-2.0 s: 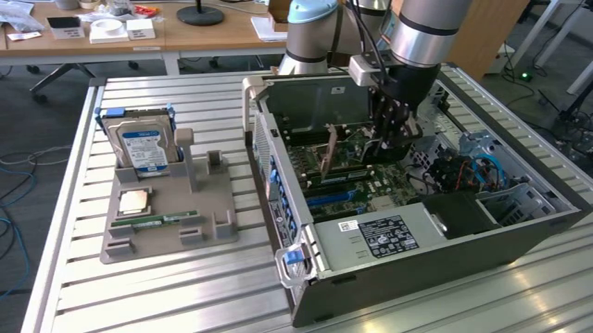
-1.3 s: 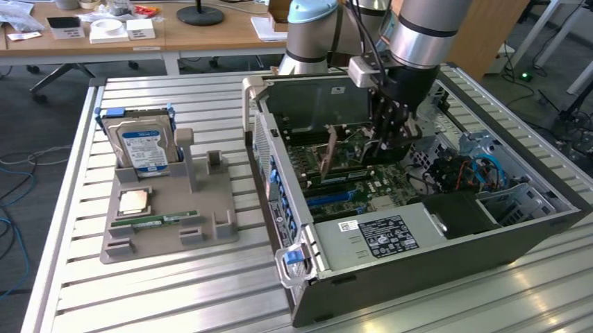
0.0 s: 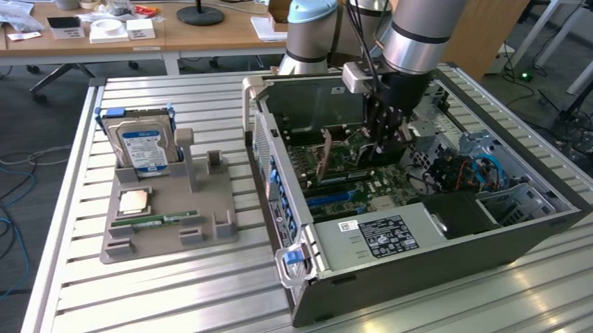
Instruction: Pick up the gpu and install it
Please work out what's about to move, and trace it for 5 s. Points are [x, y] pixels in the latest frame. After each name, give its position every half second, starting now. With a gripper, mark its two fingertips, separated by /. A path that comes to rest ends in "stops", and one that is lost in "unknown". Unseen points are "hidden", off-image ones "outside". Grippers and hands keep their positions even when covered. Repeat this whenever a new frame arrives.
graphics card with metal bracket: [359, 156] [358, 158] [355, 160] [352, 162] [352, 163] [351, 164] [350, 164] [349, 165] [347, 166] stops
gripper: [370, 149]/[374, 156] [370, 151]/[374, 158] [367, 153]/[370, 159] [364, 154]/[368, 161] [364, 155]/[368, 162] [364, 156]/[368, 163] [362, 157]/[366, 164] [361, 158]/[365, 165] [359, 158]/[362, 165] stops

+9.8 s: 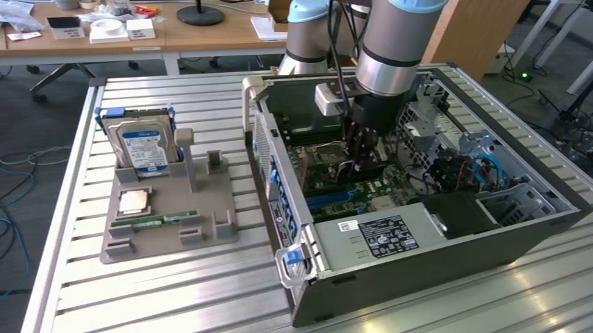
graphics card with metal bracket: [338, 173] [335, 175] [333, 176] [333, 177] [332, 177] [331, 177] stops
gripper: [350, 166]/[354, 172] [346, 168]/[350, 175] [344, 168]/[348, 176] [344, 169]/[348, 176] [345, 169]/[348, 176] [344, 170]/[347, 177] [343, 170]/[347, 177] stops

